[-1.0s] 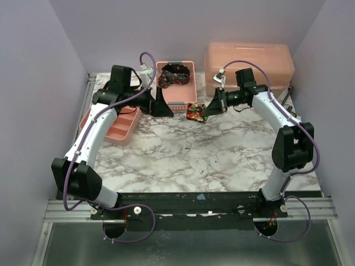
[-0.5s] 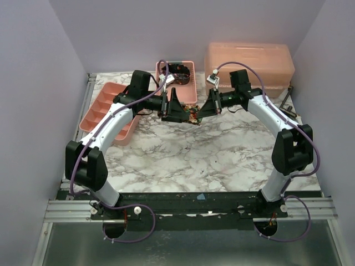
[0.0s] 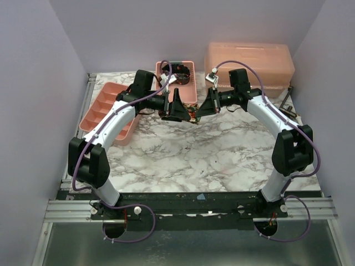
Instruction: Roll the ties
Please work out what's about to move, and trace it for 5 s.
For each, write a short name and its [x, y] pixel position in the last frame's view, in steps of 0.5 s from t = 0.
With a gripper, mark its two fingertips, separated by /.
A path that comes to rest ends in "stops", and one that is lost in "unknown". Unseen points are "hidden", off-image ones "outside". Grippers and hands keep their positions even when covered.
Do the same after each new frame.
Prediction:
rolled multicoloured tie: [190, 114] [189, 114] [186, 115] [186, 115] [172, 112] [131, 122] [115, 129] stops
robot's left gripper: [182, 120]/[191, 117] [182, 117]/[191, 115] [184, 117]/[192, 115] [188, 120]/[191, 118] [174, 117]/[179, 116] [119, 121]/[125, 121] [111, 131]/[118, 131] [113, 135]/[120, 135] [115, 139]/[122, 139] [112, 136]/[124, 137] [109, 129]/[122, 132]
robot's right gripper: [194, 116]/[194, 116] [193, 115]/[193, 115] [191, 118]/[191, 118] [192, 118]/[192, 118] [192, 119]/[195, 120] [198, 118]/[205, 116] [200, 120]/[208, 118] stops

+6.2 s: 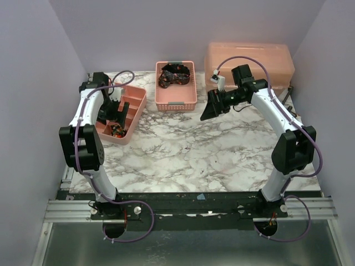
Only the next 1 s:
robot's left gripper: [106, 124]/[124, 127] [103, 67]/[124, 74] [140, 98]/[156, 106]
robot's right gripper: [201, 118]/[210, 115] [217, 97]/[228, 93] [243, 111]/[257, 112]

